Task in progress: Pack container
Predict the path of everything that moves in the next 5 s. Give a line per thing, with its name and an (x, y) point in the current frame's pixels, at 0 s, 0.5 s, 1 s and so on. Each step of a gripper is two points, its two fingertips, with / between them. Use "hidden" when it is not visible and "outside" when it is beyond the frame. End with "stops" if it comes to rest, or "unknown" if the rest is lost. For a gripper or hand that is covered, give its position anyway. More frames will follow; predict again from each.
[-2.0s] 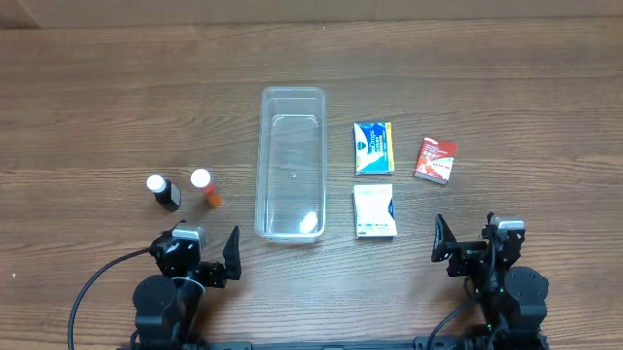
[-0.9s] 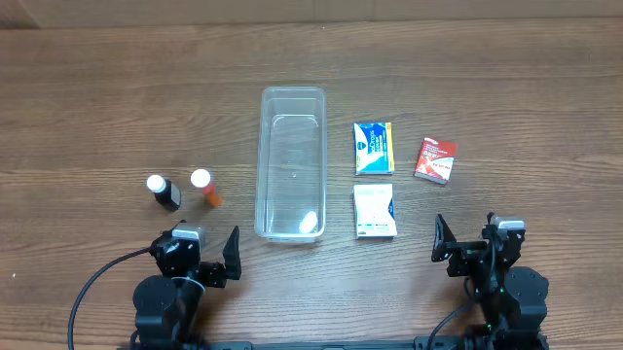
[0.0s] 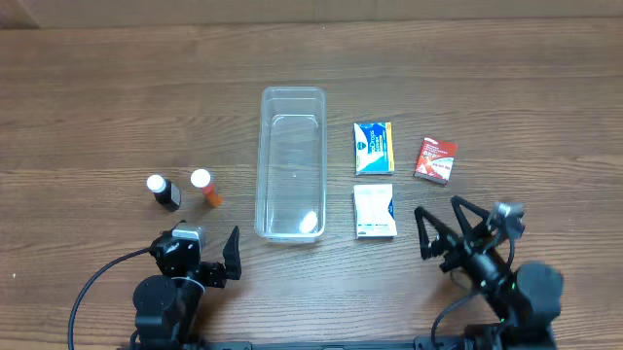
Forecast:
clear plastic container: (291, 163) (291, 163) (291, 163) (291, 163) (291, 163) (291, 163) (291, 163) (291, 163) (298, 165) (304, 166) (304, 166)
blue and yellow box: (374, 148) (374, 148) (374, 148) (374, 148) (368, 137) (354, 110) (310, 120) (292, 127) (291, 142) stops
robot's right gripper: (418, 209)/(454, 198) (419, 115)/(458, 118) (366, 120)/(409, 129) (354, 145)/(396, 148) (361, 157)/(393, 159) (338, 121)/(374, 121) (292, 130)/(328, 134) (275, 132)/(307, 140) (267, 136)/(309, 144) (266, 124)/(313, 129) (264, 112)/(315, 120)

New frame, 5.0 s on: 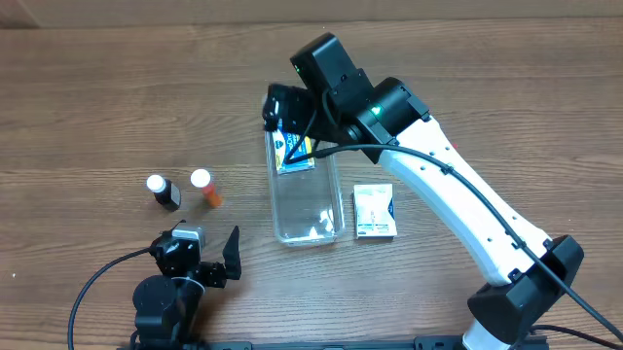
clear plastic container: (304, 166) (304, 166) (298, 168) (292, 169) stops
robot's right gripper: (264, 112)/(315, 120) (332, 130)/(384, 138) (381, 189)/(429, 195) (329, 226)/(377, 220) (355, 194)/(401, 194) (358, 211)/(401, 207) (356, 205)/(400, 196) (352, 226)/(395, 216) (357, 226)/(401, 217) (350, 215)/(395, 207) (361, 224)/(395, 218)

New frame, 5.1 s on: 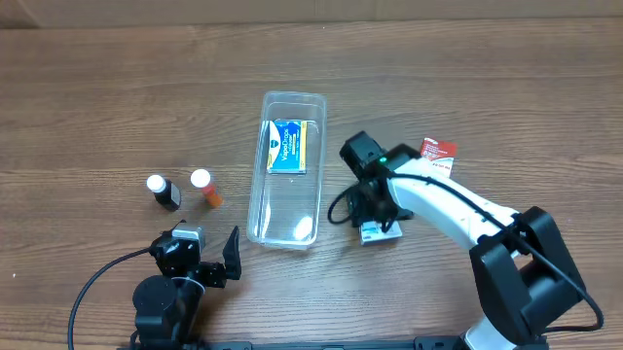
clear plastic container: (287, 170) (287, 170) (286, 170) (286, 170) (285, 170) (285, 170) (287, 170) (293, 169) (299, 169) stops
white box: (377, 216) (324, 135) (309, 156) (294, 177) (279, 198) (279, 197) (281, 196) (285, 196) (291, 196) stops
robot's right gripper: (361, 221)/(393, 215) (303, 136)/(338, 136) (260, 192)/(292, 194) (258, 195)/(297, 199) (274, 195)/(298, 196) (286, 210)/(286, 210) (271, 211)/(271, 211) (291, 171)/(291, 171) (287, 146)/(313, 144) (422, 107)/(465, 129) (423, 143)/(464, 159)

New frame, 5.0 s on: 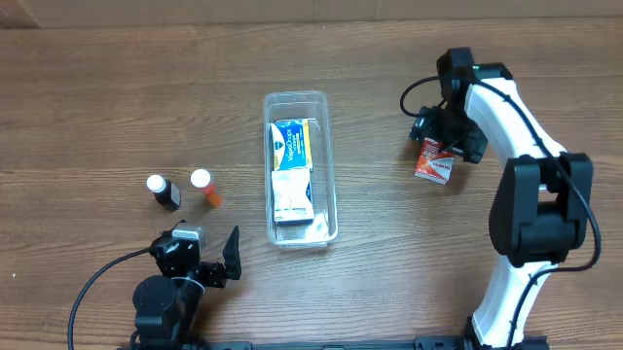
small red box: (435, 160) (434, 166) (399, 160) (333, 145) (289, 135) stops
robot's left gripper: (187, 224)/(236, 229) (187, 224)/(236, 229) (187, 224)/(236, 229) (187, 224)/(236, 229) (187, 224)/(236, 229) (187, 224)/(236, 229) (187, 224)/(236, 229) (186, 222)/(235, 227) (145, 204)/(200, 199) (170, 154)/(221, 143) (185, 155)/(233, 146)
robot's right gripper: (422, 141)/(464, 157) (420, 153)/(451, 164) (408, 144)/(437, 151) (291, 128)/(321, 125) (279, 138)/(307, 134) (269, 130)/(309, 124) (328, 105)/(372, 105) (450, 95)/(497, 123) stops

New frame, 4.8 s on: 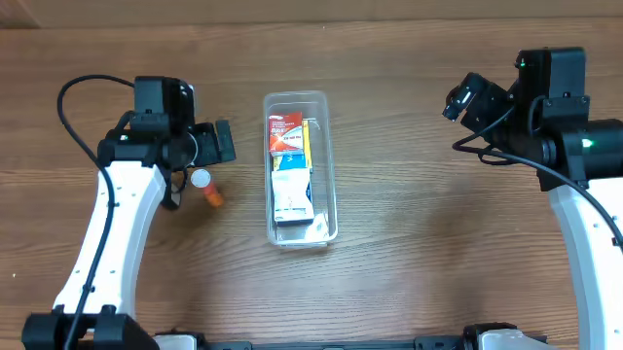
orange tube with white cap: (206, 188) (206, 188) (206, 188) (206, 188) (206, 188) (208, 188) (219, 153) (309, 177) hidden hidden hidden
robot's left gripper: (183, 152)/(230, 142) (193, 166)/(231, 159) (190, 179)/(225, 174) (190, 180)/(219, 176) (193, 182)/(220, 178) (203, 183)/(214, 181) (199, 157)/(212, 155) (317, 166)/(330, 171) (318, 193)/(330, 198) (319, 200)/(330, 205) (319, 208)/(330, 213)

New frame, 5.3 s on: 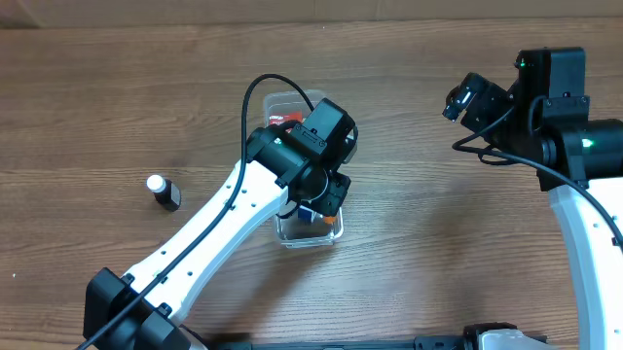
orange tube with white cap: (328, 209) (329, 217) (331, 226) (331, 227) (331, 227) (326, 227) (325, 223) stops
robot's left gripper: (324, 198)/(335, 203) (319, 203)/(332, 209) (314, 201)/(341, 212) (314, 188)/(334, 197) (320, 193)/(325, 195) (290, 189)/(296, 191) (281, 182)/(297, 185) (296, 171)/(310, 177) (278, 181)/(291, 185) (280, 181)/(295, 184) (187, 166)/(238, 163)

